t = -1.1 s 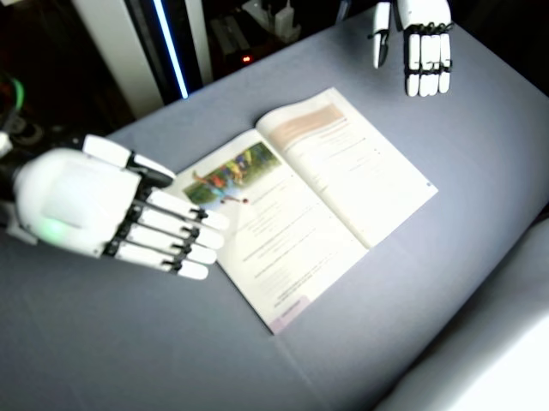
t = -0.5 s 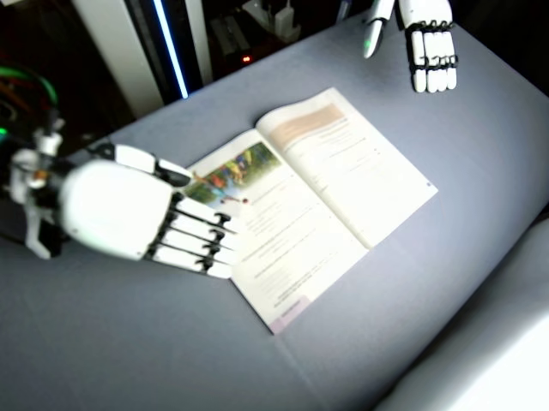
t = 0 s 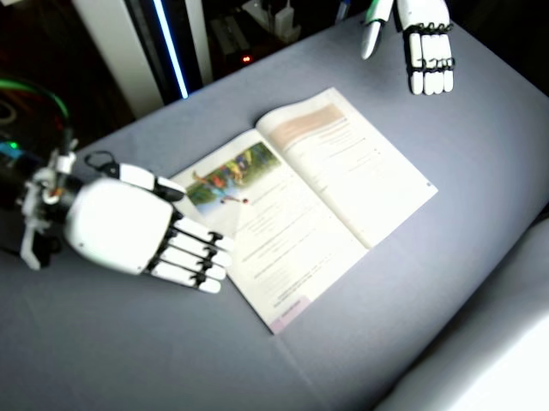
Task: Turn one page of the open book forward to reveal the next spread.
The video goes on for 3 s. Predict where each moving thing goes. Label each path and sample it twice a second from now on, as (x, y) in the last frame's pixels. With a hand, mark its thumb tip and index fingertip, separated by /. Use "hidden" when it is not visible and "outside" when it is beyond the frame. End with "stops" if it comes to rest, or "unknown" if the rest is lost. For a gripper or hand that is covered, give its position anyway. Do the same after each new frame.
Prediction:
printed book page: (265, 224) (265, 224) (276, 214) (307, 194) (337, 174) (348, 166) (347, 165)
left robot hand: (185, 193)/(234, 245) (192, 190)/(242, 239) (213, 181)/(265, 228) (265, 152)/(320, 195) (317, 123)/(375, 163) (346, 106)/(411, 142) (359, 98)/(434, 128)
right robot hand: (365, 57)/(417, 93) (367, 57)/(417, 92) (366, 57)/(418, 92) (371, 54)/(424, 88) (376, 51)/(431, 85) (379, 49)/(436, 83) (381, 48)/(440, 81)

